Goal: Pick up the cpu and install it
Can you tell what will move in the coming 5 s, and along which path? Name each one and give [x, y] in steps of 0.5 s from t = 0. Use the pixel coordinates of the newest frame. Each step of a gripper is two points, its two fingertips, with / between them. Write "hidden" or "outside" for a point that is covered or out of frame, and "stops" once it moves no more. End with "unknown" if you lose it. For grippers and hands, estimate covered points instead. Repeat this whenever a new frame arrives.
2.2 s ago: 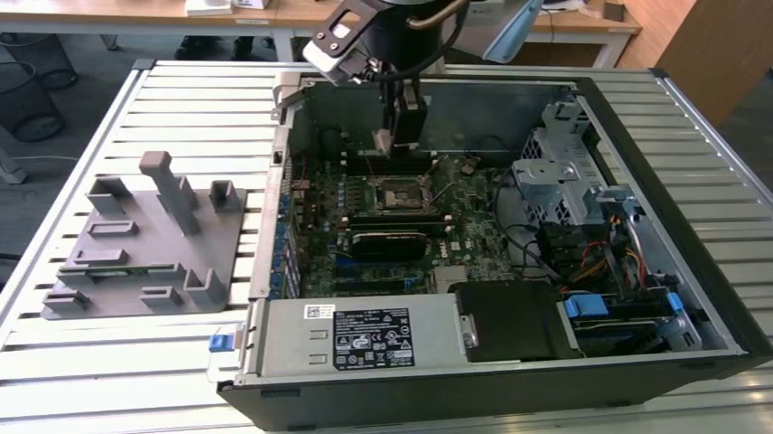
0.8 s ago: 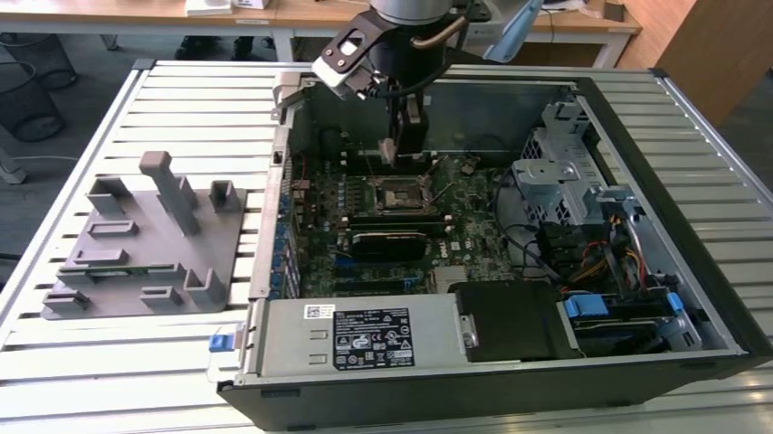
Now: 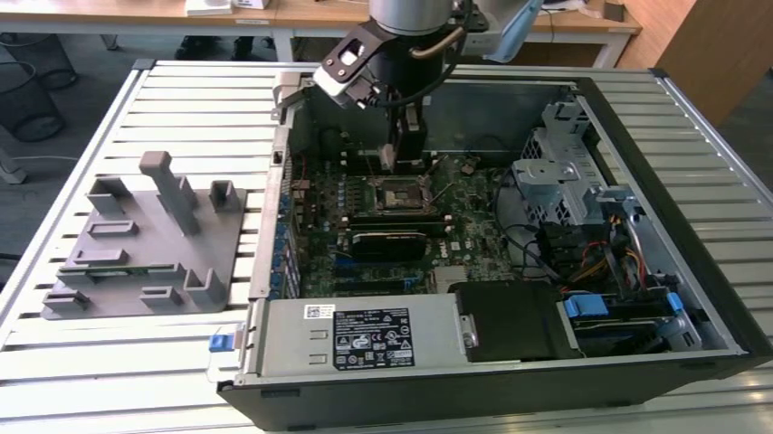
square silver CPU: [401, 157] [401, 157] [401, 158] [402, 160] [402, 163] [402, 166] [402, 169] [402, 172] [401, 176] stops
gripper: [400, 177]/[395, 153] [399, 180]/[395, 156] [400, 178]/[395, 155] [402, 178]/[398, 155] [402, 182]/[398, 159] [402, 185]/[397, 163] [401, 188]/[397, 166] [401, 192]/[396, 170] [400, 195]/[396, 172] stops

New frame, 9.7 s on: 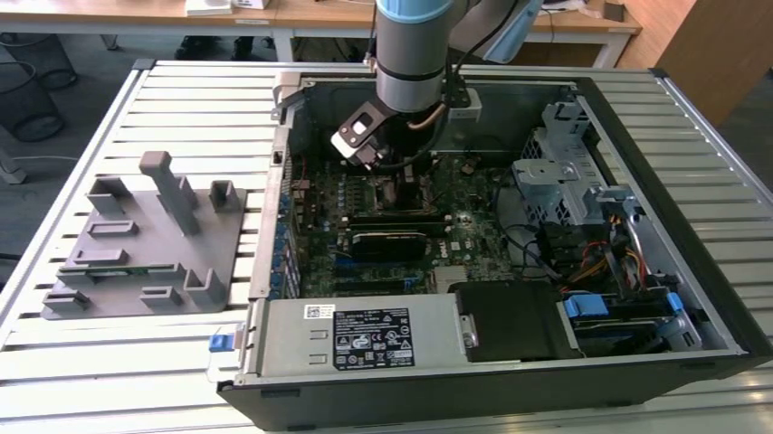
gripper: [399, 211]/[396, 189] [399, 212]/[396, 190] [399, 212]/[396, 190] [399, 212]/[396, 190] [399, 213]/[396, 188] [400, 212]/[396, 187] [400, 207]/[397, 183] [399, 201]/[398, 187] [399, 196]/[398, 190] stops

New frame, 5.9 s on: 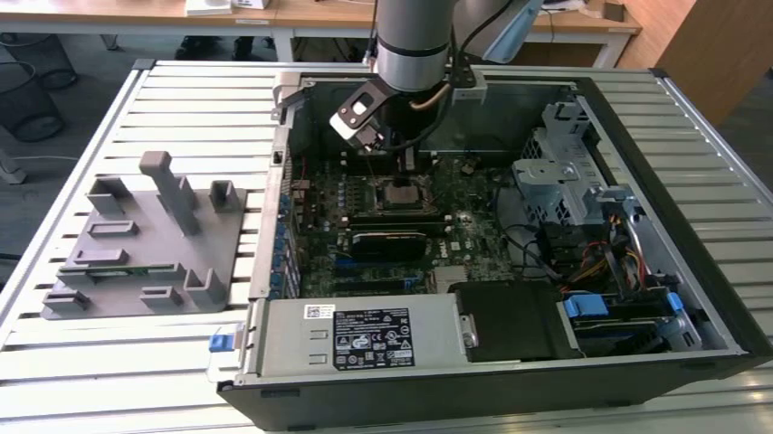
gripper: [399, 189]/[399, 189] [399, 188]/[399, 187] [399, 187]/[399, 186] [400, 185]/[399, 185] [400, 183]/[399, 183] [400, 181]/[400, 180] [400, 179]/[400, 179] [400, 177]/[400, 177] stops

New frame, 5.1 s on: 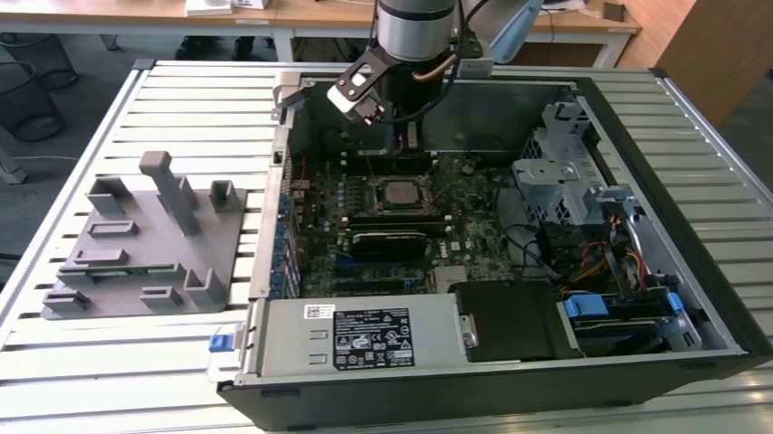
gripper: [401, 172]/[401, 171] [401, 170]/[401, 170] [401, 169]/[401, 169] [401, 167]/[401, 167] [402, 165]/[402, 165] [402, 164]/[402, 163] [402, 162]/[402, 161] [403, 159]/[403, 159] [403, 158]/[403, 158] [408, 158]/[408, 158] [412, 158]/[412, 158]

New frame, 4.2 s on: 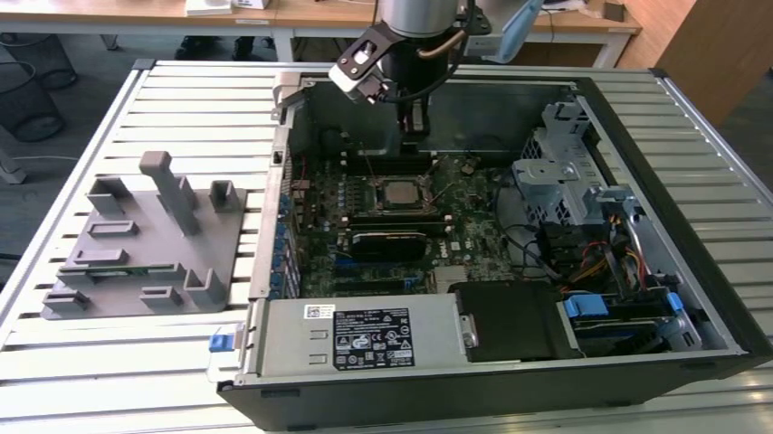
gripper: [405, 158]/[405, 158] [409, 158]/[409, 158] [414, 158]/[414, 158] [420, 158]/[420, 158] [421, 159]/[421, 158] [421, 162]/[421, 162] [422, 163]/[422, 163] [428, 164]/[428, 164] [429, 166]/[429, 166] [434, 167]/[434, 166] [440, 167]/[440, 167]

